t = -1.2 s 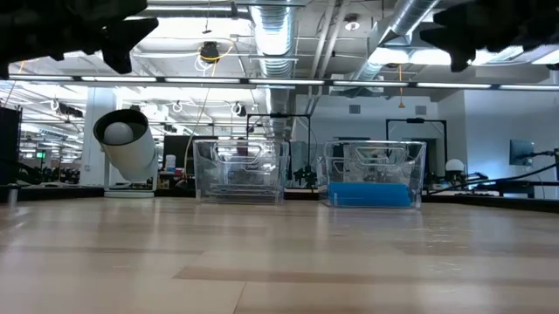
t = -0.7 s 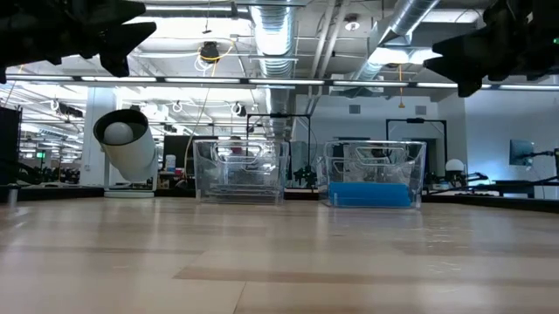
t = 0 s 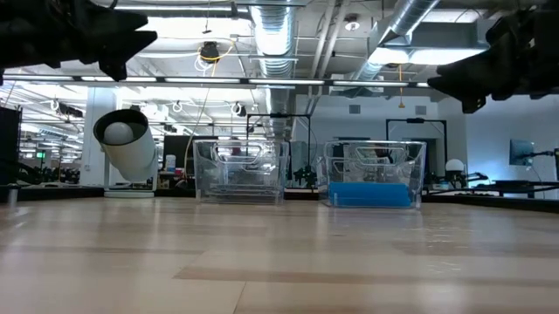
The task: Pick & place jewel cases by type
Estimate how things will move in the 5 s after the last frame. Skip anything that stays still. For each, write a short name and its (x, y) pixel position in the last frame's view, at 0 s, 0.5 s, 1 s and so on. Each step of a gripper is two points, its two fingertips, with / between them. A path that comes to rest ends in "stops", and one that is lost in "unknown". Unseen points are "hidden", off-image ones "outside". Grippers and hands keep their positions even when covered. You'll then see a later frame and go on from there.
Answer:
robot's left gripper: (155, 31)/(147, 18) (141, 30)/(131, 18) (143, 56)/(134, 46) (141, 63)/(129, 54) (141, 64)/(130, 54) (141, 64)/(130, 54) (141, 64)/(130, 54) (141, 64)/(130, 54) (141, 65)/(130, 54) (141, 64)/(130, 54) (142, 69)/(131, 59)
robot's right gripper: (437, 69)/(428, 80) (440, 74)/(432, 84) (443, 72)/(433, 82) (456, 67)/(441, 80) stops

